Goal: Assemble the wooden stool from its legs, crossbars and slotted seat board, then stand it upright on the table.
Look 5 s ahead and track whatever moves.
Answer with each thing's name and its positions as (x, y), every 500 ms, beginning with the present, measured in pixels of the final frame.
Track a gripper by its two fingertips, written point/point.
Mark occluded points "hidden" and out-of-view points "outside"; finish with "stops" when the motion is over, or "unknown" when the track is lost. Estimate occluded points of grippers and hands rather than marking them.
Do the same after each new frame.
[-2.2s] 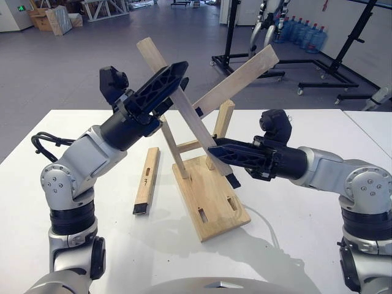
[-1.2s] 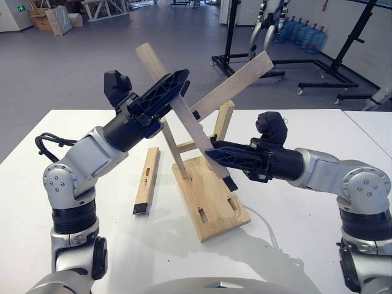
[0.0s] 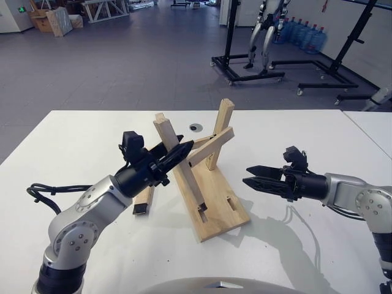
wooden stool seat with two legs: (204, 172) (204, 172) (204, 172) (204, 172) (200, 168) (194, 161) (197, 160) (199, 162) (198, 168) stops
wooden leg with attached crossbar: (189, 156) (198, 172) (196, 171) (198, 173) (199, 174) (200, 175) (202, 180) (204, 184) (206, 194) stops
left gripper: (194, 142)/(183, 136) (203, 157)/(194, 151) (203, 157)/(194, 149) (205, 159)/(195, 151) (207, 165)/(198, 154) (209, 175)/(200, 161) (212, 186)/(203, 169) (208, 194)/(201, 176) (184, 211)/(176, 191) (153, 185)/(140, 173) (152, 183)/(135, 179)
right gripper: (243, 180)/(246, 170) (238, 173)/(241, 162) (238, 176)/(241, 166) (237, 176)/(240, 166) (235, 178)/(239, 168) (240, 184)/(244, 175) (247, 192)/(253, 185) (243, 195)/(248, 187) (240, 196)/(246, 189) (239, 197)/(246, 191) (235, 198)/(243, 192)

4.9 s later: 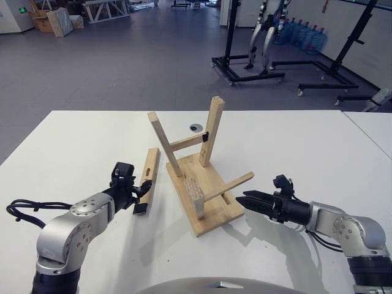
slotted wooden leg: (147, 180) (147, 180) (148, 180) (94, 73) (162, 58) (204, 91) (216, 95) (221, 100) (221, 100) (220, 109) (235, 101)
left gripper: (151, 181)/(135, 178) (155, 188)/(137, 184) (152, 189)/(138, 187) (102, 96)/(83, 98) (162, 84)/(147, 86) (196, 124)/(183, 124) (206, 130)/(194, 130) (209, 134)/(196, 132) (210, 135)/(196, 134) (213, 138)/(199, 135) (171, 98)/(154, 102)
right gripper: (235, 198)/(243, 192) (235, 198)/(243, 192) (234, 198)/(242, 193) (258, 179)/(263, 178) (267, 86)/(254, 95) (242, 67)/(224, 85) (238, 40)/(214, 70) (229, 40)/(204, 70) (222, 48)/(208, 64) (216, 64)/(209, 74) (233, 64)/(228, 70)

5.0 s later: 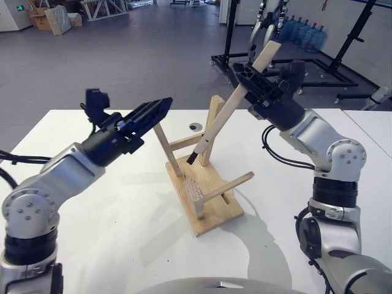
wooden stool seat with two legs: (198, 168) (198, 168) (198, 168) (198, 165) (197, 160) (195, 159) (195, 161) (196, 160) (198, 158) (203, 154) (206, 154)
wooden leg with attached crossbar: (206, 194) (206, 194) (208, 193) (207, 188) (194, 180) (197, 179) (203, 183) (209, 181) (214, 179) (197, 172) (191, 168)
slotted wooden leg: (235, 101) (253, 96) (246, 99) (243, 96) (247, 92) (270, 77) (278, 71) (269, 78) (268, 76) (269, 77) (270, 92)
left gripper: (171, 98)/(154, 102) (170, 219)/(157, 202) (197, 236)/(183, 217) (194, 225)/(179, 210) (163, 212)/(148, 199) (172, 196)/(160, 180) (177, 198)/(167, 180) (201, 220)/(192, 198) (205, 218)/(195, 198) (184, 202)/(174, 185) (160, 186)/(147, 172)
right gripper: (233, 64)/(228, 70) (252, 59)/(247, 67) (243, 62)/(238, 70) (240, 59)/(235, 67) (244, 55)/(239, 64) (266, 42)/(265, 53) (274, 38)/(276, 50) (265, 47)/(267, 58) (262, 44)/(265, 56) (262, 47)/(265, 58) (264, 65)/(266, 73)

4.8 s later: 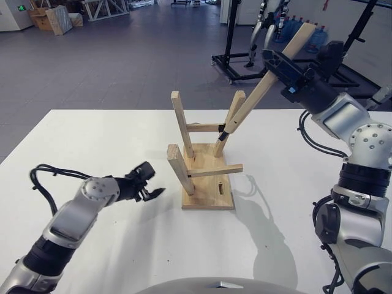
slotted wooden leg: (269, 80) (271, 110) (274, 139) (268, 160) (263, 159) (260, 161) (259, 161) (259, 159) (259, 158) (258, 158) (256, 162)
left gripper: (165, 189)/(153, 173) (151, 183)/(138, 170) (137, 178)/(123, 166) (129, 174)/(114, 164) (132, 175)/(118, 164) (134, 175)/(120, 164) (136, 175)/(122, 164) (138, 176)/(124, 165) (140, 177)/(126, 166) stops
right gripper: (263, 51)/(265, 62) (266, 87)/(268, 89) (269, 123)/(270, 117) (264, 147)/(264, 136) (256, 148)/(255, 136) (252, 153)/(251, 140) (250, 154)/(250, 141) (250, 152)/(249, 139) (249, 151)/(248, 138) (247, 151)/(246, 138) (244, 160)/(242, 144)

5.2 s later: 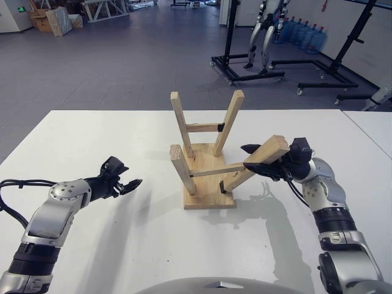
wooden stool seat with two legs: (207, 153) (205, 156) (198, 151) (194, 145) (190, 140) (187, 137) (187, 137) (186, 137) (183, 137) stops
wooden leg with attached crossbar: (194, 168) (186, 171) (175, 162) (168, 154) (162, 145) (159, 140) (159, 140) (157, 141) (154, 142) stops
slotted wooden leg: (255, 163) (244, 173) (231, 167) (221, 161) (210, 154) (204, 150) (204, 150) (202, 150) (200, 151) (198, 152) (196, 152)
left gripper: (142, 180)/(129, 168) (145, 179)/(131, 167) (126, 92)/(103, 80) (151, 80)/(136, 84) (175, 68)/(170, 87) (193, 89)/(194, 112) (191, 100)/(192, 122) (188, 105)/(188, 126) (184, 101)/(183, 121) (186, 108)/(182, 126) (184, 101)/(178, 119)
right gripper: (243, 164)/(241, 147) (230, 176)/(228, 159) (215, 167)/(217, 151) (204, 159)/(207, 144) (194, 152)/(198, 138) (187, 147)/(192, 134) (187, 147)/(192, 134) (185, 147)/(190, 134) (183, 148)/(188, 135) (182, 149)/(187, 136) (179, 149)/(184, 136)

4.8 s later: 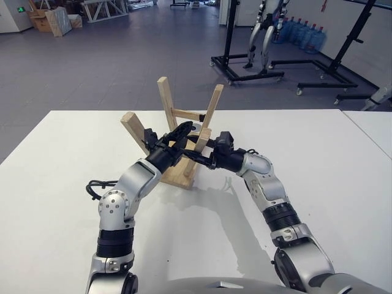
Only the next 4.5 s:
wooden stool seat with two legs: (181, 138) (179, 138) (178, 139) (178, 137) (177, 139) (178, 144) (179, 147) (179, 144) (168, 147) (169, 146)
wooden leg with attached crossbar: (153, 143) (150, 142) (149, 143) (148, 140) (149, 141) (151, 147) (153, 151) (154, 147) (141, 149) (143, 152)
slotted wooden leg: (198, 152) (194, 152) (192, 152) (190, 149) (194, 152) (199, 156) (203, 159) (203, 158) (191, 157) (192, 159)
left gripper: (192, 122)/(187, 138) (170, 69)/(165, 91) (181, 107)/(175, 123) (179, 109)/(173, 124) (131, 59)/(124, 67) (111, 68)/(104, 75) (132, 115)/(125, 129) (133, 112)/(127, 127) (117, 131)/(117, 140) (107, 130)/(103, 133)
right gripper: (181, 149)/(186, 137) (176, 149)/(182, 136) (174, 150)/(180, 137) (172, 147)/(179, 135) (176, 149)/(182, 137) (181, 154)/(186, 141) (185, 157)/(190, 144) (186, 156)/(190, 143) (173, 153)/(178, 140) (179, 161)/(185, 144)

